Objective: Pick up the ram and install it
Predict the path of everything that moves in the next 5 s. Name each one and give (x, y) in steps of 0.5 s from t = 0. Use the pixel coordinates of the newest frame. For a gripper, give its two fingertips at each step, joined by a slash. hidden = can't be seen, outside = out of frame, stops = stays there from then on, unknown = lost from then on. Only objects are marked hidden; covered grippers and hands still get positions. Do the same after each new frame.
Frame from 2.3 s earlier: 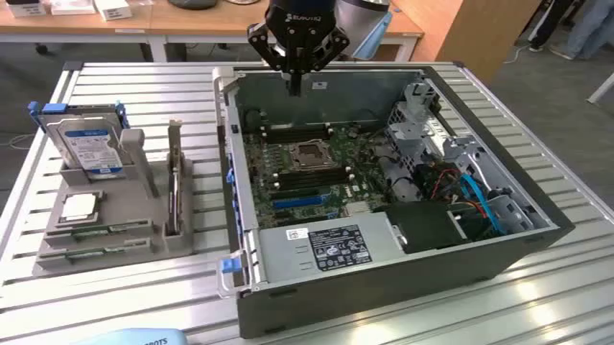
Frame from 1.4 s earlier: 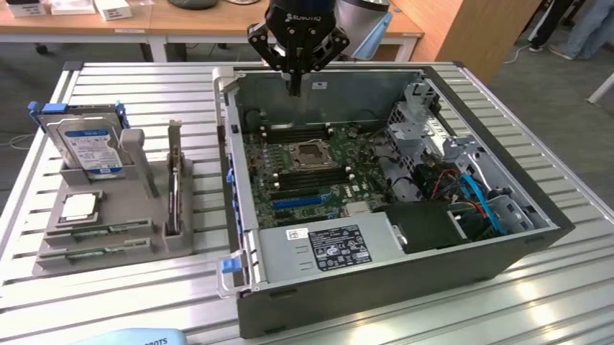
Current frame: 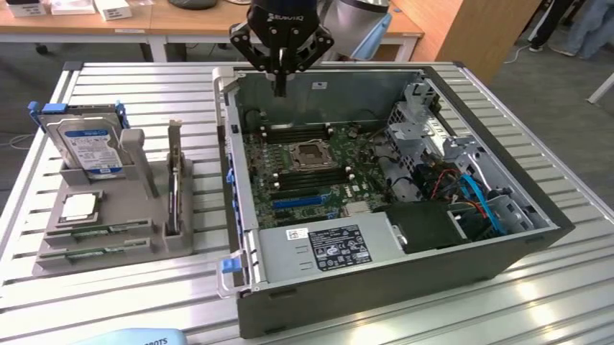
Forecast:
gripper: (279, 93)/(279, 93) (270, 93)/(270, 93) (261, 94)/(261, 94) (253, 94)/(253, 94) (242, 94)/(242, 94) (229, 95)/(229, 95) (219, 95)/(218, 95) (208, 96)/(208, 96) (197, 96)/(197, 96) (188, 97)/(187, 97) (178, 97)/(177, 97)

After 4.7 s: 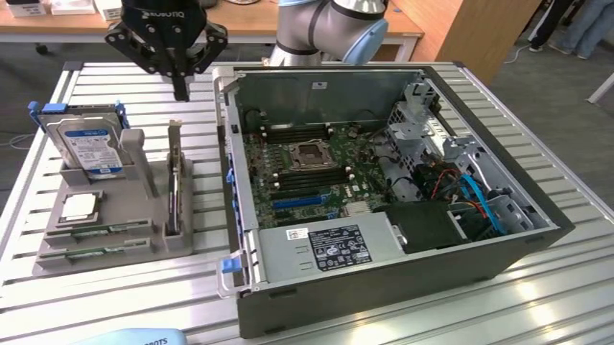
gripper: (184, 97)/(183, 97) (173, 97)/(173, 97) (163, 98)/(162, 98) (151, 98)/(151, 98) (140, 99)/(140, 99) (130, 99)/(130, 99) (120, 99)/(120, 99) (111, 100)/(111, 100) (103, 100)/(103, 100) stops

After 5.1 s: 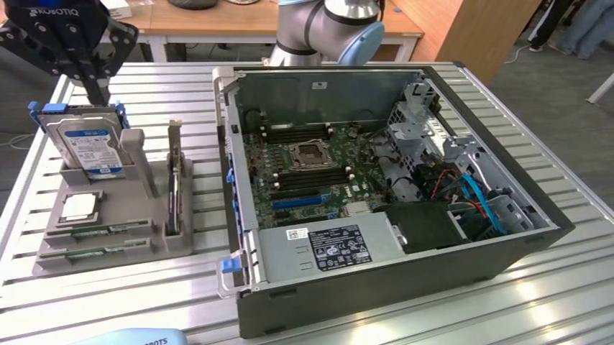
gripper: (102, 101)/(102, 101) (101, 106)/(101, 106) (100, 113)/(99, 113) (98, 121)/(98, 121) (96, 127)/(96, 127) stops

